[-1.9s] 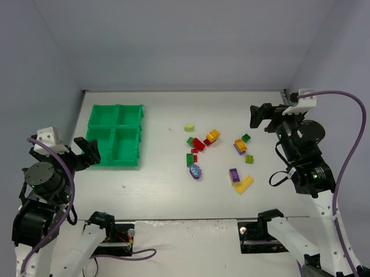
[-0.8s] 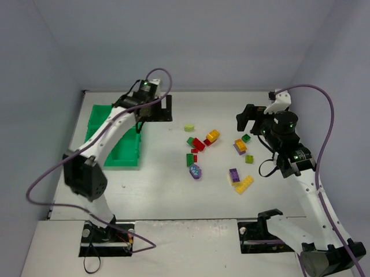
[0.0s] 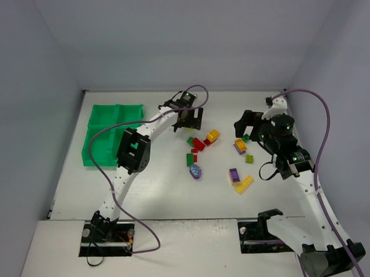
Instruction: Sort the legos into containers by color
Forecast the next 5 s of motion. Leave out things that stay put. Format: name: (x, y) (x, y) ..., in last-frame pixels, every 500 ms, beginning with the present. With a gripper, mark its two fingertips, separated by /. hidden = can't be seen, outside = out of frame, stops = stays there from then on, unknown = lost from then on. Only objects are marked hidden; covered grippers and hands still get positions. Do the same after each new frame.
pale lime rounded brick: (189, 128) (189, 128) (187, 127) hidden hidden (108, 117) stops
robot's left gripper: (186, 127)/(202, 128) (189, 125)/(201, 127) (187, 125)/(194, 126) (122, 82)/(130, 81) (99, 103)/(106, 101) (97, 103)/(107, 99) (102, 102)/(113, 99) (168, 125)/(180, 127) (188, 155)/(196, 157) (189, 160)/(197, 161) (187, 161)/(193, 162)
robot's right gripper: (235, 124)/(256, 125) (238, 127)/(259, 128) (238, 129)/(259, 130) (238, 129)/(259, 130) (237, 131)/(258, 132) (237, 132)/(258, 132) (240, 133)/(261, 134) (239, 135)/(258, 137) (238, 136)/(258, 138) stops

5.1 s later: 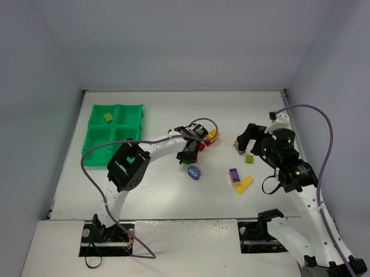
long green brick: (188, 159) (163, 139) hidden (102, 119) hidden (102, 120) stops
lime square brick: (249, 159) (249, 159) (249, 159) (249, 159) (249, 159) (249, 159) (249, 159) (249, 159) (249, 159) (248, 159) (244, 144)
robot's left gripper: (187, 160)/(191, 161) (163, 139)/(167, 139) (105, 105)/(109, 104) (100, 113)/(105, 111) (101, 108)/(111, 105) (177, 126)/(186, 128) (182, 135)/(192, 137) (165, 140)/(181, 143) (160, 140)/(176, 143) (156, 140)/(173, 143) (161, 139)/(177, 143)
robot's right gripper: (238, 138)/(258, 140) (238, 138)/(257, 141) (236, 139)/(256, 141) (237, 139)/(256, 141) (237, 139)/(256, 141) (238, 139)/(257, 141) (242, 135)/(260, 140) (245, 142)/(260, 148) (242, 153)/(254, 158) (243, 156)/(251, 160) (245, 154)/(249, 155)

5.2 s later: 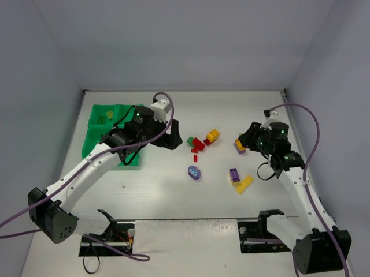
lime square brick: (242, 137) (221, 139) (209, 137) (204, 137) (202, 138) (185, 127) (157, 111) (105, 96) (105, 109) hidden hidden
robot's left gripper: (168, 134)/(183, 139) (188, 120)/(201, 121) (199, 133)/(210, 128) (198, 133)/(207, 130) (204, 135)/(211, 135) (205, 136)/(207, 136) (153, 103)/(155, 102) (105, 97)/(107, 96) (99, 106)/(109, 101) (109, 103)/(120, 97) (139, 119)/(150, 116)
robot's right gripper: (240, 138)/(244, 139) (217, 144)/(221, 141) (205, 140)/(208, 136) (202, 140)/(205, 136) (200, 141)/(203, 137) (197, 145)/(205, 133) (200, 142)/(215, 130) (216, 134)/(234, 130) (232, 129)/(249, 130) (238, 125)/(252, 129) (238, 132)/(250, 138)

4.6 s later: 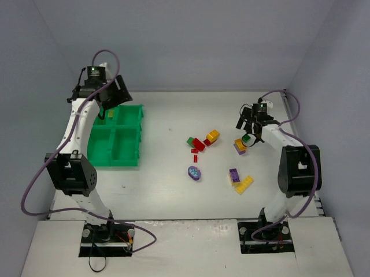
dark green square brick: (246, 138) (246, 138) (245, 138) (225, 135) (211, 130) (207, 126) (203, 122) (202, 118) hidden hidden hidden
robot's left gripper: (121, 103)/(132, 98) (138, 122)/(150, 119) (139, 122)/(151, 119) (156, 116)/(166, 112) (181, 126)/(190, 122) (182, 126)/(192, 126) (188, 119)/(200, 121) (194, 117)/(206, 120) (195, 115)/(207, 118) (195, 117)/(206, 119) (202, 121)/(210, 123)
robot's right gripper: (240, 126)/(254, 131) (239, 133)/(249, 138) (242, 134)/(246, 136) (226, 113)/(231, 111) (205, 136)/(209, 132) (201, 122)/(205, 121) (202, 115)/(204, 118) (201, 112)/(202, 116) (200, 113)/(201, 116) (199, 114)/(200, 118) (198, 115)/(199, 119)

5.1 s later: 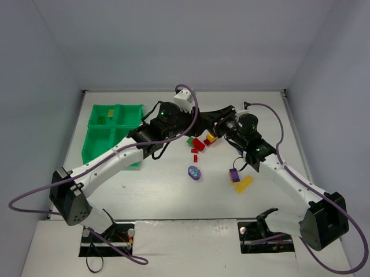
dark green square brick: hidden hidden (187, 112) hidden hidden hidden hidden (108, 122) stops
robot's left gripper: (202, 121)/(209, 123) (201, 119)/(205, 120) (197, 117)/(200, 118) (134, 102)/(137, 101) (103, 104)/(105, 103) (99, 108)/(107, 105) (121, 103)/(135, 99) (168, 145)/(183, 148) (177, 152)/(191, 154) (175, 151)/(190, 153) (156, 150)/(170, 150)
robot's right gripper: (198, 115)/(199, 119) (199, 115)/(199, 119) (198, 112)/(201, 127) (224, 107)/(231, 121) (224, 116)/(237, 126) (231, 118)/(243, 127) (240, 128)/(250, 132) (244, 140)/(254, 143) (229, 153)/(240, 155) (219, 156)/(228, 155) (200, 144)/(209, 139)

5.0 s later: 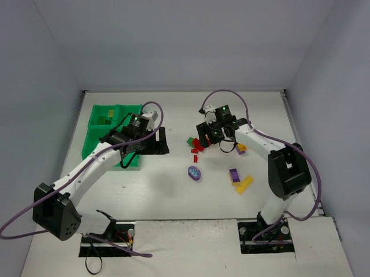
green rounded brick: (191, 142) (191, 142) (191, 139) (190, 132) (188, 131) (187, 127) (185, 125) (183, 125) (183, 124) (183, 123) (170, 117)
large red brick: (198, 144) (198, 144) (198, 142) (197, 136) (195, 136) (194, 133) (192, 131) (191, 132) (191, 130) (191, 129) (205, 124)
robot's left gripper: (156, 150)/(170, 150) (154, 153)/(167, 152) (154, 153)/(168, 152) (156, 147)/(170, 146) (176, 130)/(186, 127) (173, 120)/(179, 123) (179, 121)/(182, 127) (186, 119)/(188, 127) (188, 121)/(189, 127) (190, 122)/(190, 125) (174, 115)/(174, 117)
robot's right gripper: (200, 144)/(208, 139) (194, 145)/(202, 139) (194, 145)/(199, 140) (193, 141)/(196, 138) (191, 138)/(193, 135) (193, 133)/(194, 131) (192, 131)/(192, 129) (190, 132)/(190, 129) (190, 131)/(190, 128) (190, 130)/(190, 127) (204, 124)/(204, 122)

